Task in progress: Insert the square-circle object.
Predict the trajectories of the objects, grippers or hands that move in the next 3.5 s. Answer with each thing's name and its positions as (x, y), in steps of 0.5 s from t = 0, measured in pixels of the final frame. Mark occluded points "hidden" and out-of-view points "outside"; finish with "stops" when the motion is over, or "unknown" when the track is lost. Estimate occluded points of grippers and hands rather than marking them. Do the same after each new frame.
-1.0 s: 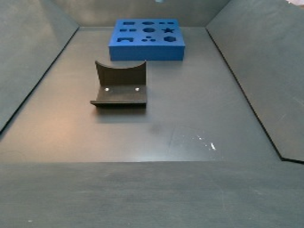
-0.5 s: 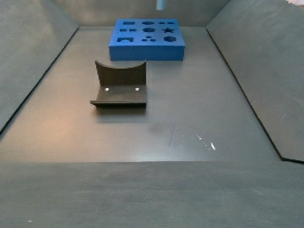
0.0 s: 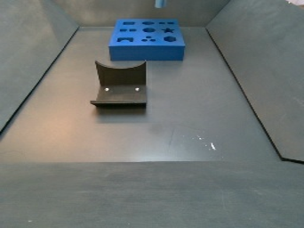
light blue square-circle peg: (161, 4) (162, 5) (163, 6) (165, 8) (167, 10) (169, 11) stops

